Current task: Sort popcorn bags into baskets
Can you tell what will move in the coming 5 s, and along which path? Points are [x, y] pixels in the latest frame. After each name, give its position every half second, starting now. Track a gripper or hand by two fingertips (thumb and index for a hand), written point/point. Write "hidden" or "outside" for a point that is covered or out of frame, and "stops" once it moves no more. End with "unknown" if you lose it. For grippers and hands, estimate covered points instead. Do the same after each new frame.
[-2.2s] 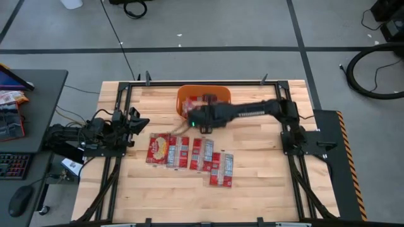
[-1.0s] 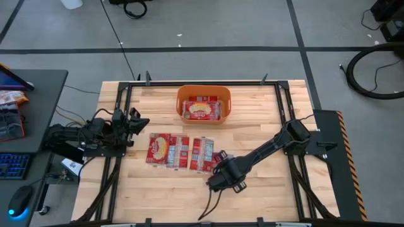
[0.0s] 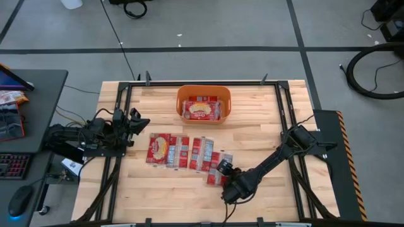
red popcorn bag: [220, 168] [217, 168] [214, 158] [212, 149] [208, 144] [204, 139] [201, 134] [202, 134] [201, 134] [200, 128] [203, 109]
robot's right gripper: [231, 171]/[225, 167] [227, 173]/[227, 173] [222, 166]/[221, 166] [213, 137]/[213, 137] [211, 111]/[211, 111] [198, 136]/[198, 135] [200, 148]/[200, 139] [202, 143]/[201, 136] [203, 139]/[203, 139] [202, 133]/[202, 132] [201, 111]/[201, 111]

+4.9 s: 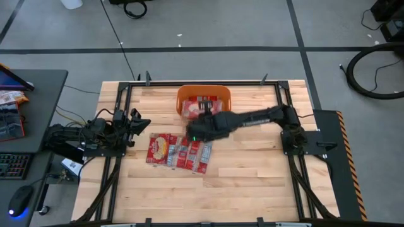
red popcorn bag: [202, 110] [205, 105] stops
red popcorn bag: [199, 156] [199, 156] [198, 156] [198, 156] [197, 155] [197, 155] [196, 152] [200, 150] [206, 149] stops
robot's right gripper: [201, 116]/[201, 116] [208, 108]/[208, 106] [201, 158]/[199, 154] [211, 159]/[206, 154] [208, 158]/[203, 153] [208, 156]/[203, 153] [206, 158]/[205, 158] [202, 143]/[202, 143] [204, 126]/[203, 126] [206, 152]/[202, 147] [204, 157]/[199, 152]

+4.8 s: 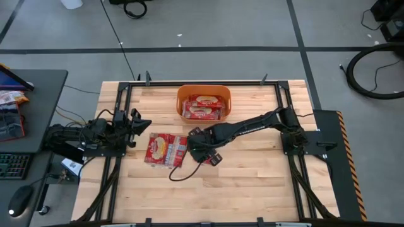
red popcorn bag: [206, 149] [206, 149] [206, 147] [202, 147] [197, 136] [197, 117] [203, 102] stops
robot's left gripper: [151, 121]/[151, 122] [151, 121]/[151, 122] [151, 121]/[151, 122] [151, 121]/[151, 122] [151, 121]/[151, 122] [151, 121]/[151, 122] [151, 121]/[151, 122] [154, 131]/[154, 132] [160, 134]/[160, 135] [164, 137]/[164, 138] [173, 149]/[173, 149]
robot's right gripper: [203, 154]/[198, 147] [208, 153]/[203, 148] [210, 149]/[207, 147] [206, 147]/[206, 147] [200, 139]/[200, 139] [200, 111]/[200, 111] [206, 99]/[206, 96] [202, 106]/[202, 103] [205, 127]/[205, 124] [214, 144]/[214, 141] [217, 143]/[217, 139]

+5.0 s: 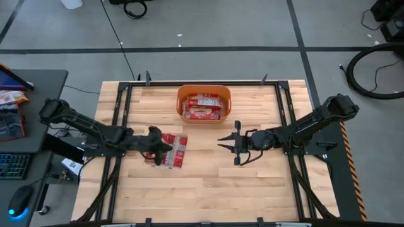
red popcorn bag with logo: [157, 149] [157, 149] [157, 149] [157, 149] [155, 149] [166, 145] [177, 140] [188, 131] [199, 104] [201, 100] [201, 99]
robot's left gripper: [173, 149]/[173, 149] [173, 148]/[174, 149] [162, 146]/[167, 150] [163, 145]/[169, 149] [161, 148]/[166, 151] [163, 150]/[163, 150] [169, 143]/[169, 143] [192, 131]/[192, 131] [201, 99]/[201, 99] [200, 93]/[200, 94] [207, 116]/[210, 122]
robot's right gripper: [217, 143]/[217, 139] [216, 151]/[216, 147] [220, 157]/[219, 153] [219, 155]/[219, 151] [219, 156]/[219, 152] [219, 157]/[219, 153] [219, 157]/[219, 153] [224, 150]/[224, 146] stops

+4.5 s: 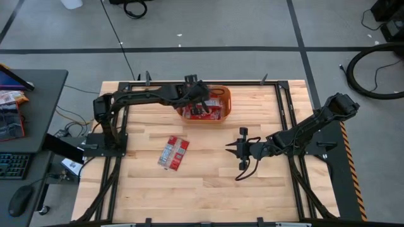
red popcorn bag: [174, 153] [174, 153] [174, 153] [174, 153] [172, 151] [175, 145] [190, 124] [203, 100] stops
robot's left gripper: [200, 93]/[200, 94] [207, 116]/[210, 122] [189, 148]/[193, 153] [181, 154]/[187, 162] [175, 155]/[179, 160] [173, 155]/[173, 155] [192, 130]/[192, 131] [200, 101]/[201, 101] [198, 100]/[200, 106] [192, 108]/[194, 113] [189, 114]/[191, 120]
robot's right gripper: [226, 149]/[226, 145] [225, 149]/[226, 145] [224, 152]/[224, 148] [223, 154]/[223, 150] [223, 154]/[222, 150] [223, 154]/[222, 150] [223, 154]/[223, 150] [223, 154]/[223, 150] [224, 152]/[223, 148] [231, 147]/[231, 144] [242, 142]/[242, 141]

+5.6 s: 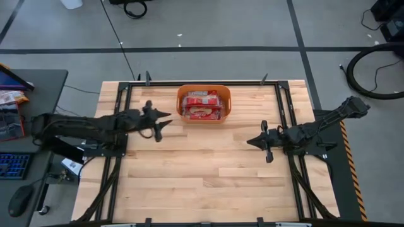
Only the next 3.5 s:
human hand: outside outside outside outside outside outside [2, 214]/[13, 198] [4, 205]/[19, 189]
robot's left gripper: [172, 114]/[174, 120] [162, 116]/[163, 121] [158, 123]/[158, 128] [155, 135]/[155, 137] stops
robot's right gripper: [246, 142]/[246, 142] [249, 140]/[249, 140] [251, 134]/[251, 133] stops

